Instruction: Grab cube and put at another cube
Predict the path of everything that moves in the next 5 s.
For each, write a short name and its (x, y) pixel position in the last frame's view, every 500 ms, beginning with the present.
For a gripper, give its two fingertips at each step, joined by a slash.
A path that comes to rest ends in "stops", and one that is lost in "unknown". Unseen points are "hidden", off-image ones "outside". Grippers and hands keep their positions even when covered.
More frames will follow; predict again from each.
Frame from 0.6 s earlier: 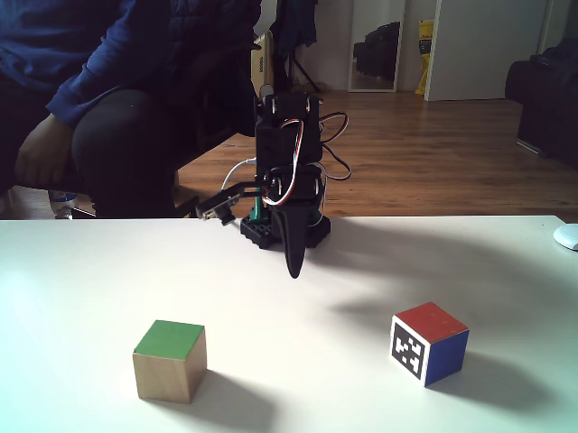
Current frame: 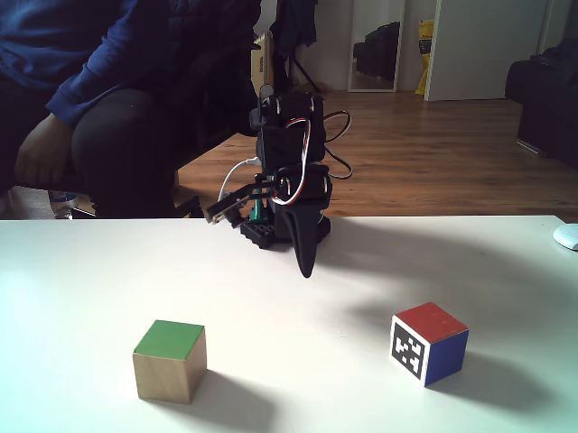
wooden cube with green top: (170, 361) (170, 361) (170, 361) (170, 361) (170, 361) (170, 361) (171, 359) (172, 356) (169, 352) (238, 305) (356, 232)
gripper: (307, 277)/(307, 277) (284, 250)/(285, 248) (248, 236)/(244, 233) (206, 278)/(185, 298) (183, 300)/(158, 331) (174, 330)/(147, 371) (190, 340)/(166, 384) (192, 344)/(170, 385) (184, 351)/(164, 385) (243, 295)/(233, 320) (351, 233)/(364, 246)

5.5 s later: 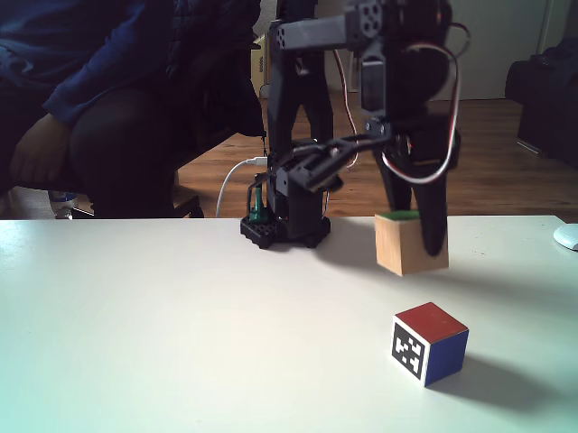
wooden cube with green top: (412, 242) (429, 269) (437, 283) (436, 292) (429, 300) stops
gripper: (404, 239)/(425, 254) (425, 265)/(447, 286) (431, 278)/(453, 302) (422, 288)/(441, 315) (424, 289)/(443, 316) (425, 283)/(446, 312) (424, 277)/(452, 315) (436, 195)/(473, 207) (337, 91)/(341, 44) (311, 235)/(311, 234) (317, 276)/(317, 276)

